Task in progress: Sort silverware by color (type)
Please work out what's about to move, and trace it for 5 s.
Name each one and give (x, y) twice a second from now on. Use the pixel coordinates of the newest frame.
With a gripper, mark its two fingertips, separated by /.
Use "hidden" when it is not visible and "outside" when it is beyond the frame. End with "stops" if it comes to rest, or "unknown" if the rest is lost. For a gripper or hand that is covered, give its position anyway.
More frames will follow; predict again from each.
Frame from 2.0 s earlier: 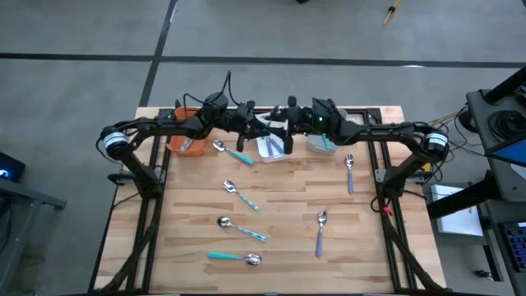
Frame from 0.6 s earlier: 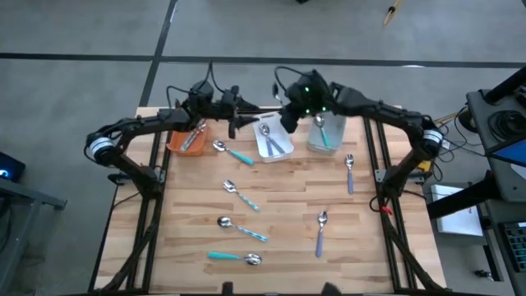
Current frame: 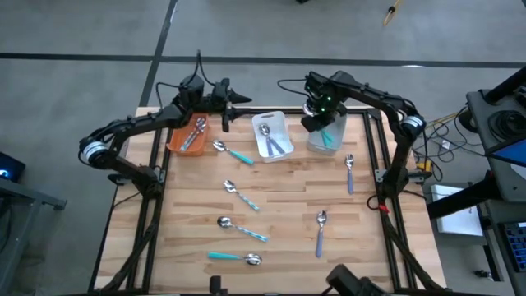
teal-handled spoon: (319, 123) (326, 123) (330, 128) (327, 128) stops
robot's left gripper: (252, 101)/(252, 109) (249, 104)/(249, 111) (249, 104)/(249, 112) (248, 105)/(249, 112) (248, 105)/(249, 112) (248, 105)/(249, 112) (247, 115)/(247, 121) (251, 138)/(250, 144) (255, 148)/(253, 155) (257, 143)/(256, 150) (259, 139)/(257, 146)
robot's right gripper: (318, 131)/(319, 130) (321, 139)/(322, 139) (329, 133)/(331, 132) (327, 135)/(329, 135) (323, 133)/(325, 132) (321, 133)/(326, 131) (318, 124)/(324, 122) (303, 137)/(308, 133) (308, 170)/(313, 166) (341, 177)/(347, 175) (351, 172)/(357, 170)

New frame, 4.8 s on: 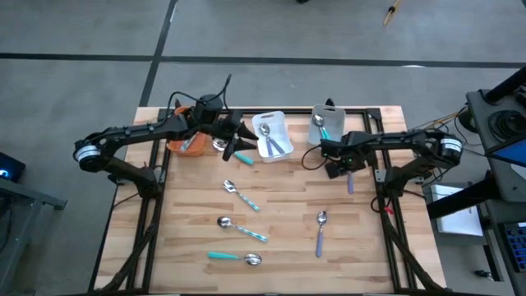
lavender-handled spoon: (350, 173) (359, 178) (352, 177) (340, 175) (316, 164) (293, 143) (275, 135) (265, 138) stops
robot's left gripper: (258, 140)/(257, 147) (258, 140)/(257, 147) (258, 140)/(257, 147) (258, 139)/(257, 147) (259, 138)/(257, 145) (251, 135)/(250, 143) (243, 125)/(242, 133) (242, 125)/(241, 133) (239, 129)/(240, 136) (232, 157)/(233, 163) (232, 151)/(233, 158)
robot's right gripper: (347, 172)/(353, 170) (356, 177)/(361, 175) (351, 175)/(351, 175) (342, 172)/(343, 172) (311, 159)/(311, 159) (286, 128)/(286, 128) (273, 121)/(273, 120) (271, 122)/(271, 122) (265, 132)/(265, 132) (264, 142)/(264, 141) (277, 140)/(277, 140)

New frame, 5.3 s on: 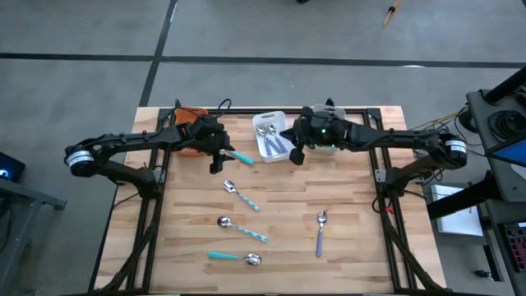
teal-handled spoon: (233, 152) (233, 152) (233, 154) (234, 164) (238, 173) (243, 173) (249, 181) stops
robot's left gripper: (234, 151)/(234, 159) (234, 150)/(234, 157) (236, 153)/(237, 159) (239, 165)/(239, 167) (243, 177)/(243, 179) (248, 174)/(247, 177) (248, 176)/(247, 180) (242, 167)/(241, 171) (229, 155)/(228, 160) stops
robot's right gripper: (280, 134)/(280, 134) (280, 130)/(280, 130) (281, 129)/(281, 128) (281, 129)/(282, 128) (281, 128)/(281, 128) (273, 143)/(273, 143) (267, 159)/(268, 158) (256, 171)/(256, 170) (247, 182)/(247, 182) (248, 185)/(248, 185) (244, 181)/(247, 174)

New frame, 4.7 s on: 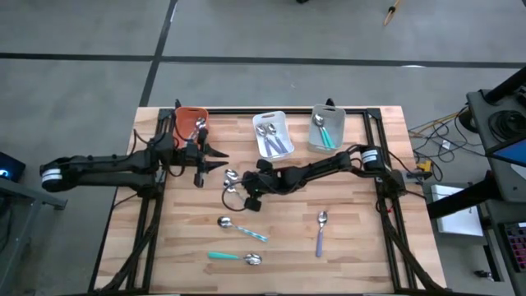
teal-handled spoon: (245, 182) (245, 182) (245, 182) (245, 181) (250, 172) (274, 152) (318, 129) (323, 129) stops
robot's right gripper: (246, 185)/(247, 182) (244, 181)/(246, 173) (243, 183)/(245, 177) (244, 180)/(245, 178) (241, 174)/(242, 173) (270, 146)/(271, 145) (312, 124)/(313, 124) (321, 125)/(322, 125) (322, 129)/(323, 129) (320, 131)/(322, 130) (316, 123)/(320, 123)

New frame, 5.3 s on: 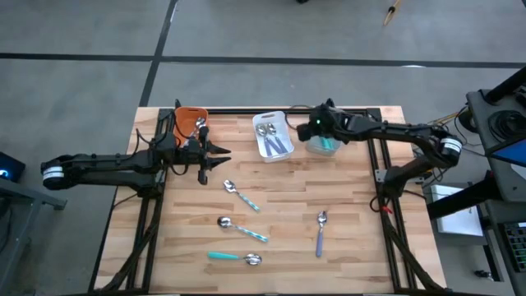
lavender-handled spoon: (321, 234) (321, 234) (321, 234) (321, 234) (321, 234) (321, 234) (323, 234) (316, 227) (304, 217) (294, 188) (285, 154)
robot's right gripper: (309, 124)/(312, 123) (298, 137)/(300, 137) (284, 153)/(284, 152) (303, 192)/(304, 192) (316, 224)/(317, 223) (320, 233)/(326, 231) (320, 233)/(328, 231) (319, 227)/(320, 227) (306, 217)/(307, 217) (277, 177)/(277, 176) (275, 111)/(276, 110)

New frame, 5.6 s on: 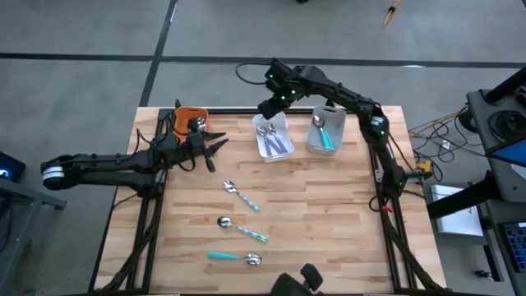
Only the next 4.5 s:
lavender-handled spoon: (274, 114) (271, 131) (270, 138) stops
robot's left gripper: (226, 134)/(228, 138) (226, 134)/(228, 138) (227, 136)/(228, 140) (227, 137)/(229, 141) (229, 143)/(230, 146) (234, 144)/(235, 146) (241, 157)/(241, 159) (248, 169)/(249, 172) (250, 183)/(251, 186) (240, 190)/(242, 193)
robot's right gripper: (273, 110)/(273, 110) (269, 118)/(269, 118) (267, 140)/(267, 140) (257, 167)/(257, 167) (267, 180)/(267, 180) (281, 180)/(281, 180) (283, 174)/(283, 174) (279, 164)/(279, 164) (277, 161)/(277, 161) (281, 177)/(281, 177)

